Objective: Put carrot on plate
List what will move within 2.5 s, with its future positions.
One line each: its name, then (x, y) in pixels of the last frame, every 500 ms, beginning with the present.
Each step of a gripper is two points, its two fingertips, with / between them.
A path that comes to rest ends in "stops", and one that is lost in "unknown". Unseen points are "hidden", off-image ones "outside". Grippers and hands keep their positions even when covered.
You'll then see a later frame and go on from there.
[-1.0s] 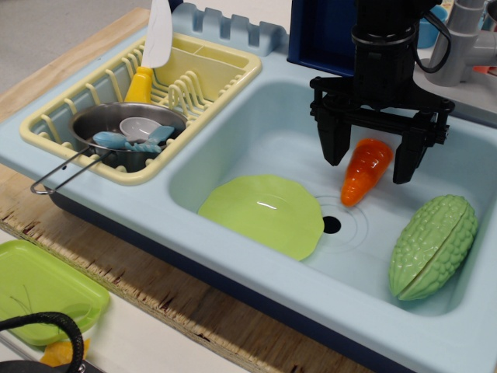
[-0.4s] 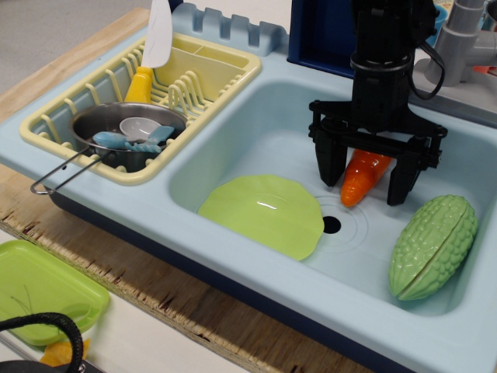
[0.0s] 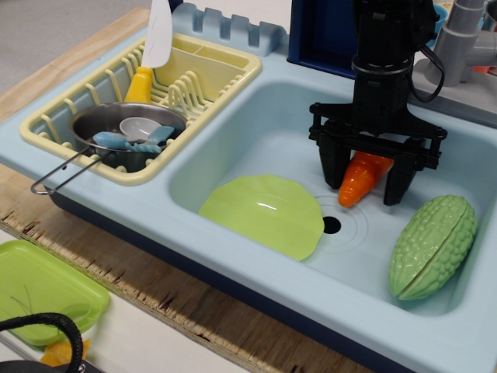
orange toy carrot: (366, 171) (363, 163) (362, 140) (343, 133) (311, 142) (286, 149)
black robot gripper: (335, 188)/(389, 204) (337, 181)/(379, 193) (335, 159)/(378, 171) (317, 153)/(361, 163) (287, 163)/(331, 170) (262, 172)/(308, 176)

